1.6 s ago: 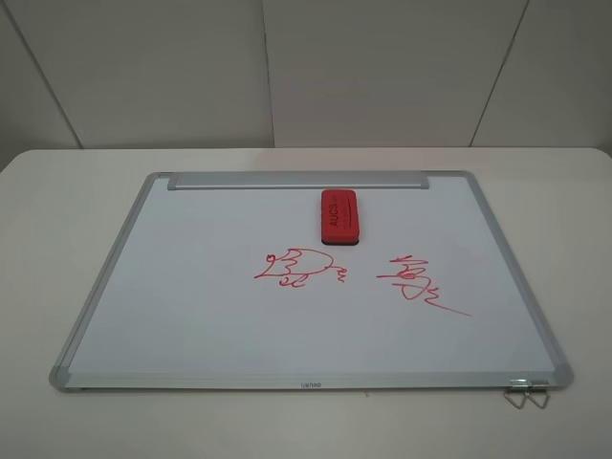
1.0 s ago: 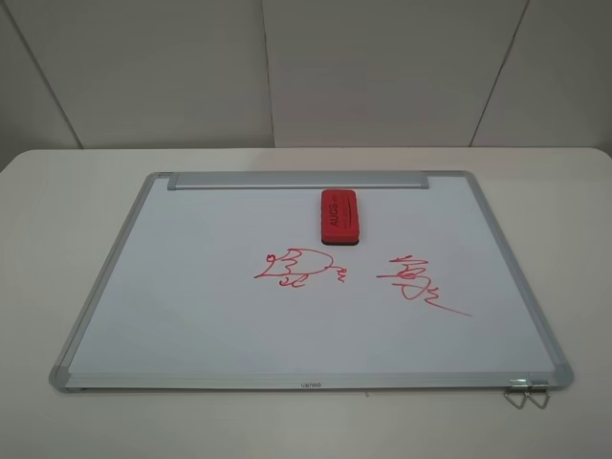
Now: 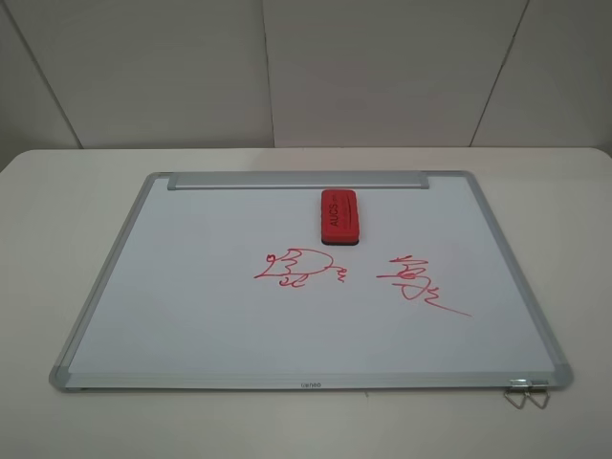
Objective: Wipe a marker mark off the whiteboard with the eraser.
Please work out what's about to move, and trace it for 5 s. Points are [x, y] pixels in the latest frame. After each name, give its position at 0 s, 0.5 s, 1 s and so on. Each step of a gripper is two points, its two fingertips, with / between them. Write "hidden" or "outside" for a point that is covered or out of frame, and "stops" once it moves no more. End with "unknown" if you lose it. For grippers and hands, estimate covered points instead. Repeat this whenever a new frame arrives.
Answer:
red whiteboard eraser: [339, 217] [339, 217] [339, 217] [339, 217] [339, 217] [339, 217] [339, 217] [339, 217] [340, 217] [335, 220] [315, 229]
black robot gripper: outside outside outside outside outside outside [304, 202]/[368, 199] [310, 210]/[372, 207] [314, 216]/[368, 214] [314, 221]/[354, 216] [291, 234]/[330, 220]

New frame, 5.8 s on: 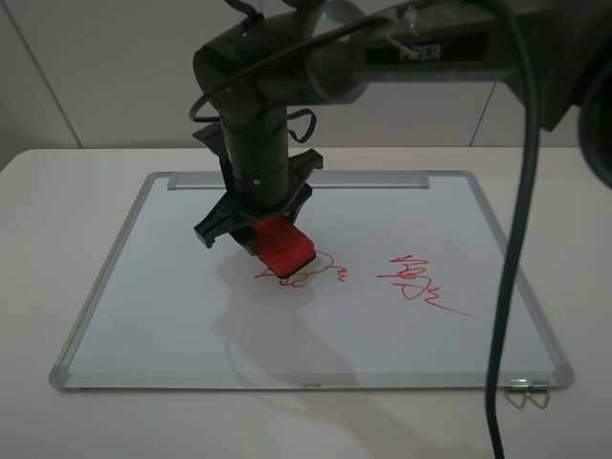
red whiteboard eraser: [280, 244] [256, 267] [252, 277] [291, 266] [336, 251] [343, 253] [301, 293] [297, 303] [352, 255] [329, 270] [349, 243]
black robot gripper: [252, 254]/[291, 228] [229, 277]/[270, 249] [228, 287]/[268, 259] [267, 273]/[306, 250] [312, 255]/[352, 237] [319, 259]/[357, 240] [276, 301]/[314, 275] [270, 313]/[310, 285] [328, 262]/[365, 241] [304, 276]/[343, 254] [325, 249]/[365, 232]

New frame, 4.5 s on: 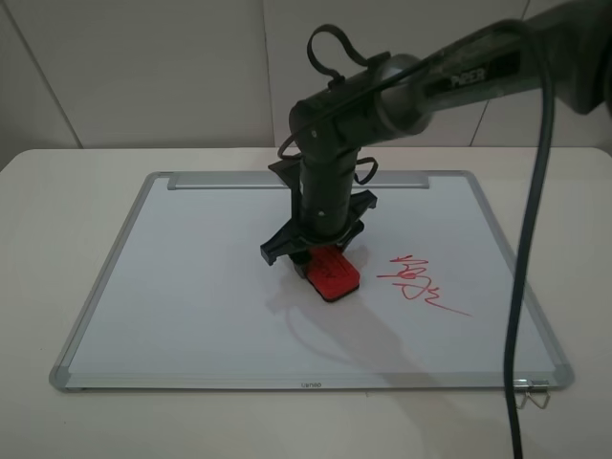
red whiteboard eraser: [328, 271] [349, 244] [369, 218] [382, 200] [426, 211] [499, 256] [494, 285] [490, 289] stops
black robot gripper: [303, 277]/[342, 255] [324, 250]/[364, 233] [346, 223]/[386, 211] [359, 204]/[400, 194] [400, 215]/[444, 205] [469, 256]/[520, 250] [466, 282]/[517, 277] [463, 266]/[530, 260] outside outside outside

